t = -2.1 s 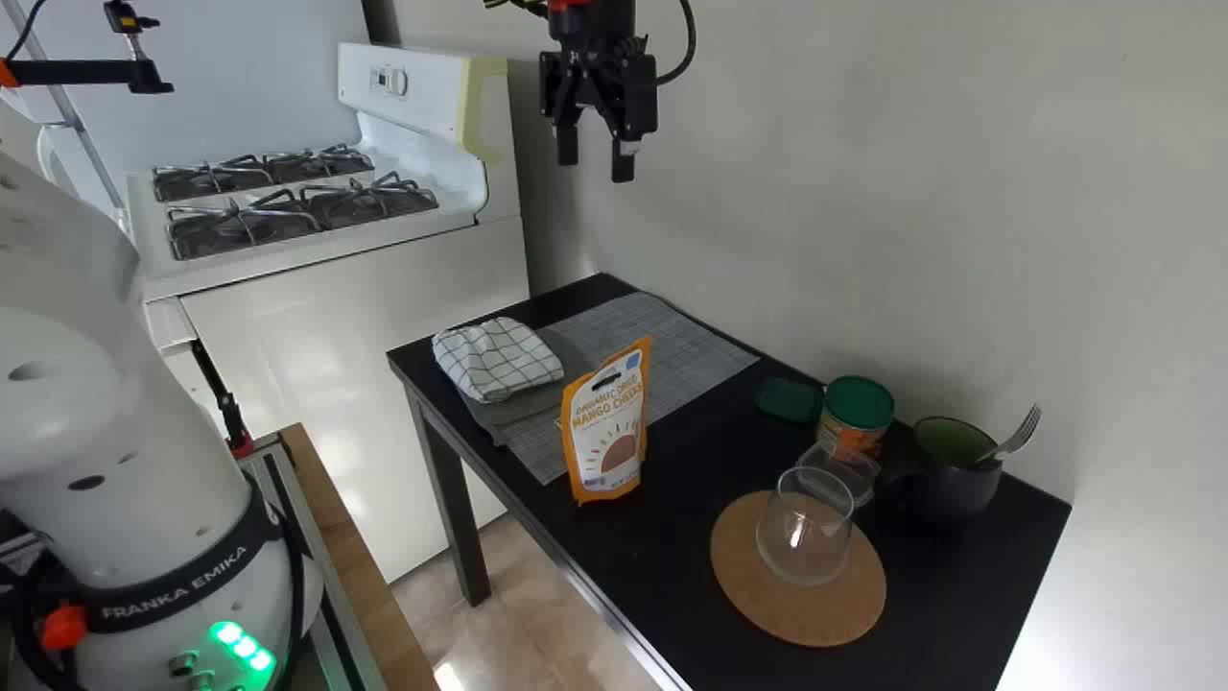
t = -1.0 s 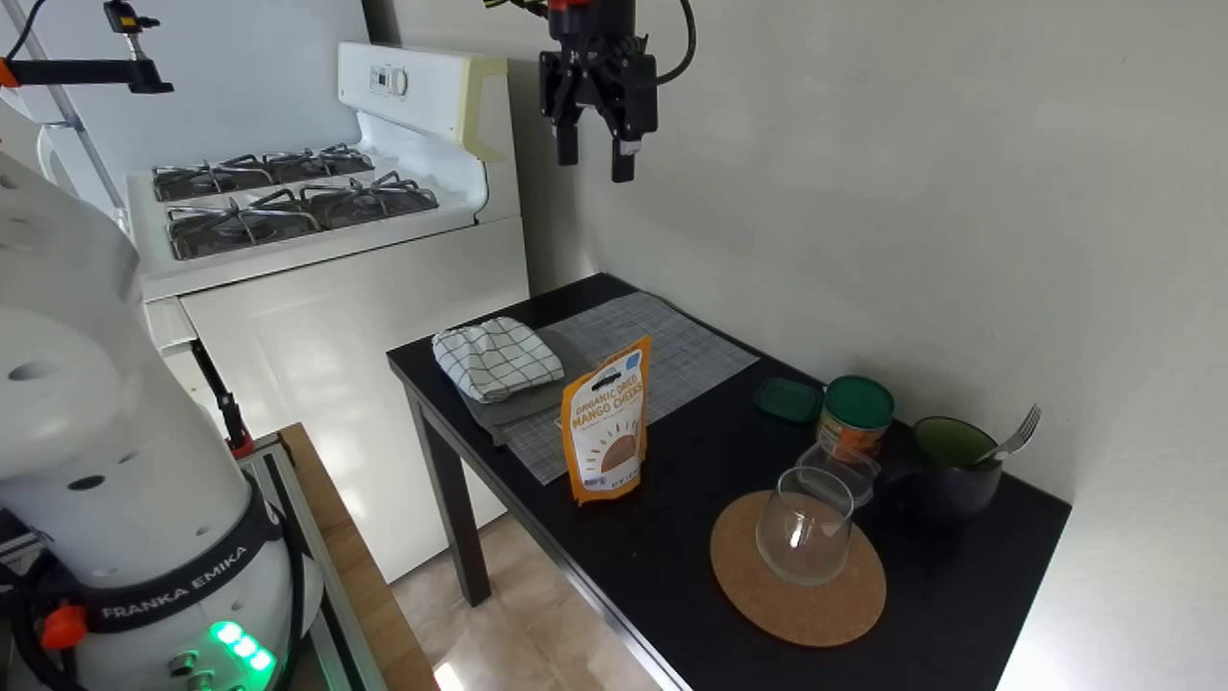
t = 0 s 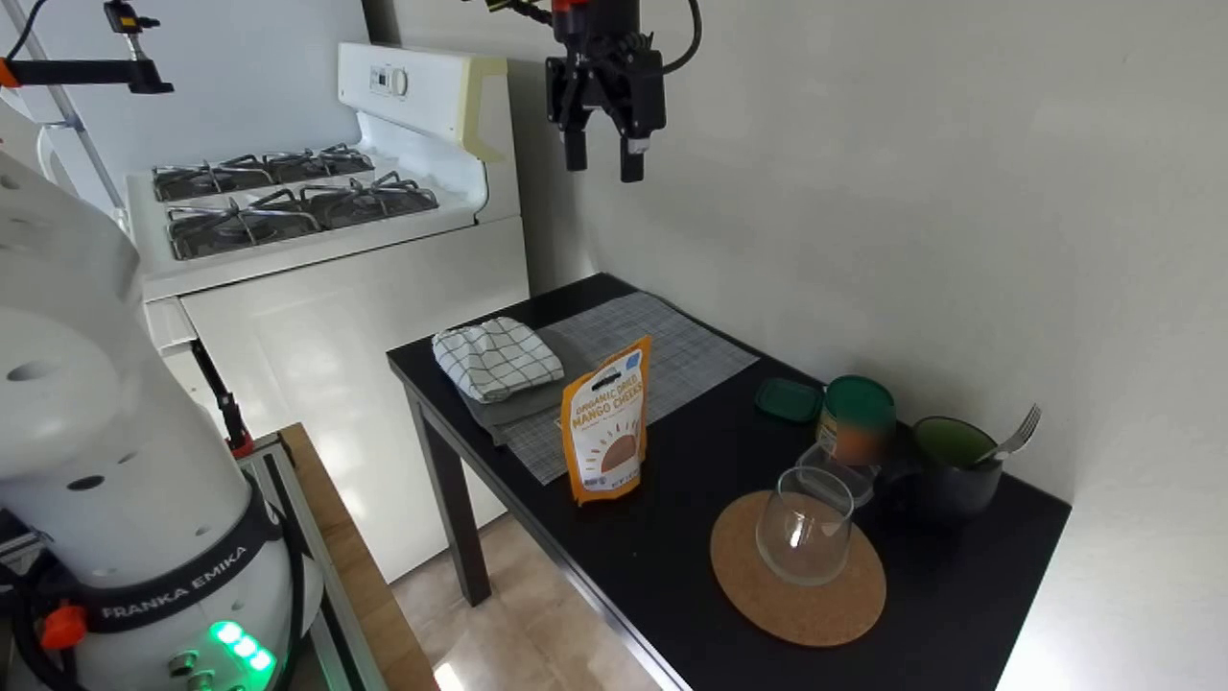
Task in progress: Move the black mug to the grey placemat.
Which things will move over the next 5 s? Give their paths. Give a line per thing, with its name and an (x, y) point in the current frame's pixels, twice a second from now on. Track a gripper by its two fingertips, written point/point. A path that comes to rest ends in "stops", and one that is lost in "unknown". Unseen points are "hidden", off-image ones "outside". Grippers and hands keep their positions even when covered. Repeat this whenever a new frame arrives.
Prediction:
gripper: (635, 182)/(582, 173) (710, 226)/(637, 224) (763, 322)/(682, 298) (786, 343)/(708, 312) (917, 440)/(830, 378) (916, 435)/(829, 375) (941, 436)/(855, 376) (951, 463)/(880, 403) (955, 482)/(889, 423) (947, 488)/(884, 430) (938, 481)/(876, 425)

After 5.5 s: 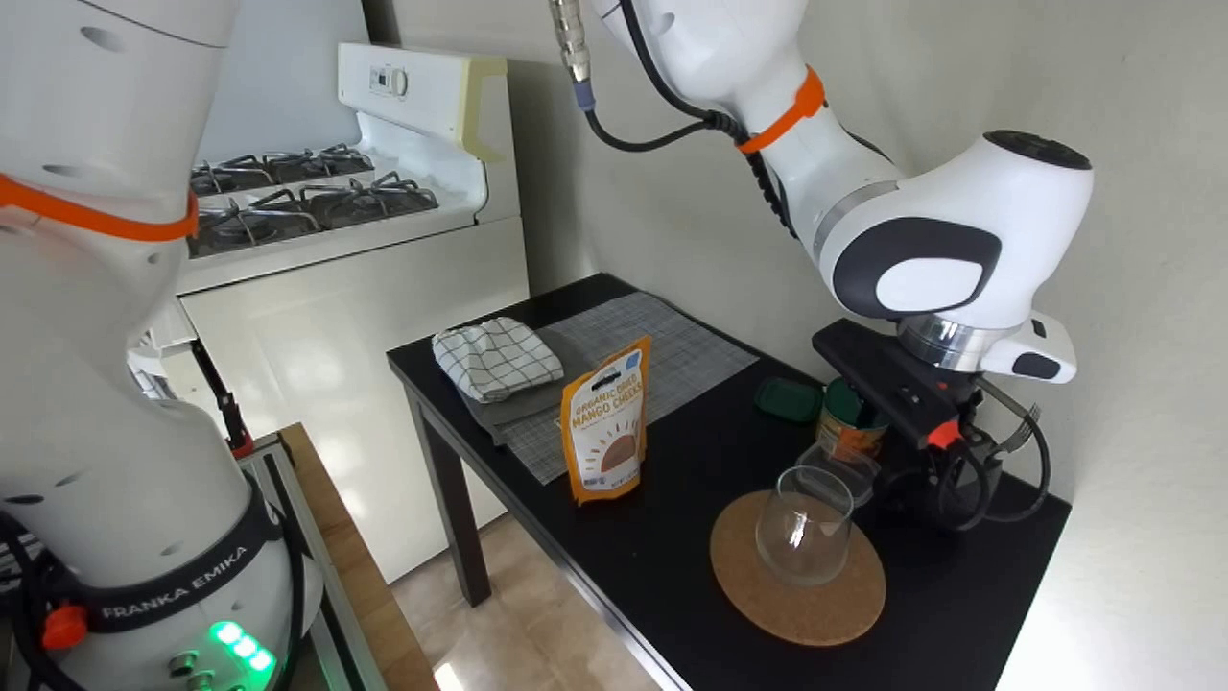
black mug: (944, 472) (944, 472) (947, 472) (954, 474) (953, 471) (951, 464) (961, 446) (966, 386) (875, 322) (770, 302) (700, 297)
metal fork: (990, 455) (990, 455) (993, 455) (1000, 455) (999, 449) (993, 437) (1000, 413) (1028, 374) hidden hidden hidden
gripper: (922, 489)/(865, 432) (929, 510)/(876, 449) (935, 502)/(898, 462) (919, 487)/(906, 473) (920, 484)/(907, 470) (902, 473)/(889, 461) (925, 469)/(908, 456) (952, 397)/(930, 387) (868, 331)/(848, 326) (774, 306)/(757, 305) (716, 308)/(701, 308)

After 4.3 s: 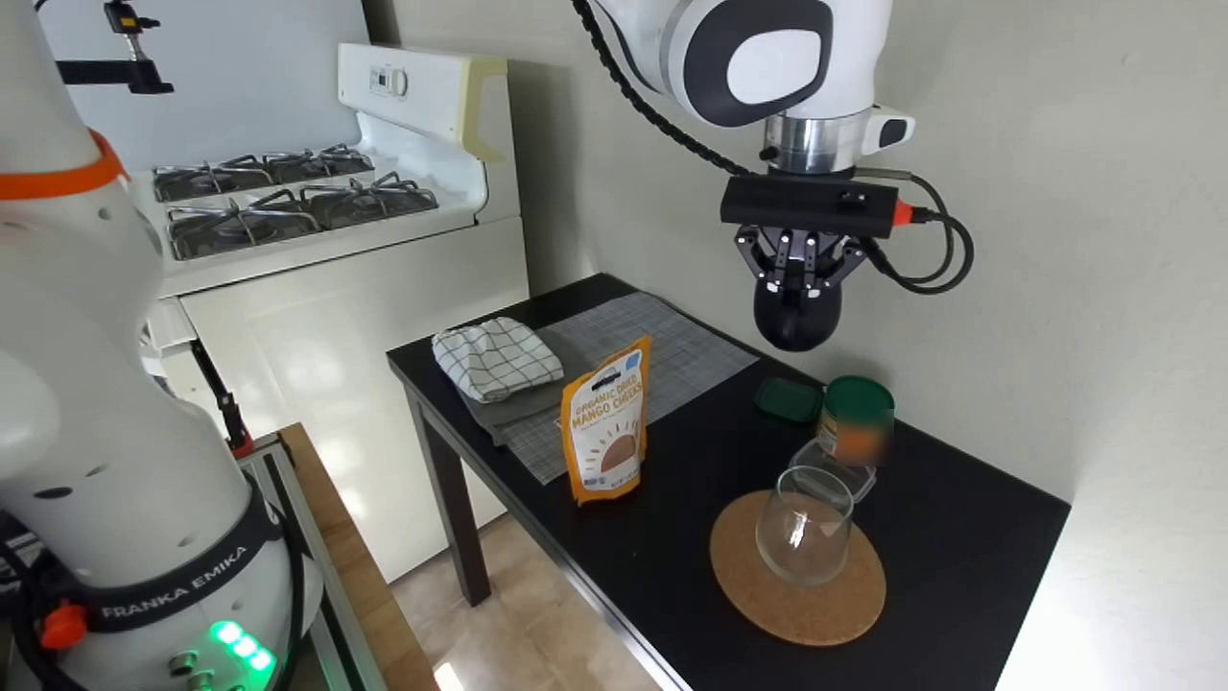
black mug: (796, 303) (718, 298) (691, 293) (676, 288) (647, 279) (626, 295) (629, 299) (618, 286) (614, 289) (614, 298) (614, 305)
gripper: (802, 312)/(784, 310) (729, 304)/(714, 304) (715, 313)/(700, 313) (697, 305)/(683, 307) (668, 277)/(656, 280) (644, 297)/(633, 299) (651, 304)/(642, 307) (643, 290)/(633, 294) (632, 300)/(622, 302) (632, 312)/(621, 314) (642, 303)/(617, 307)

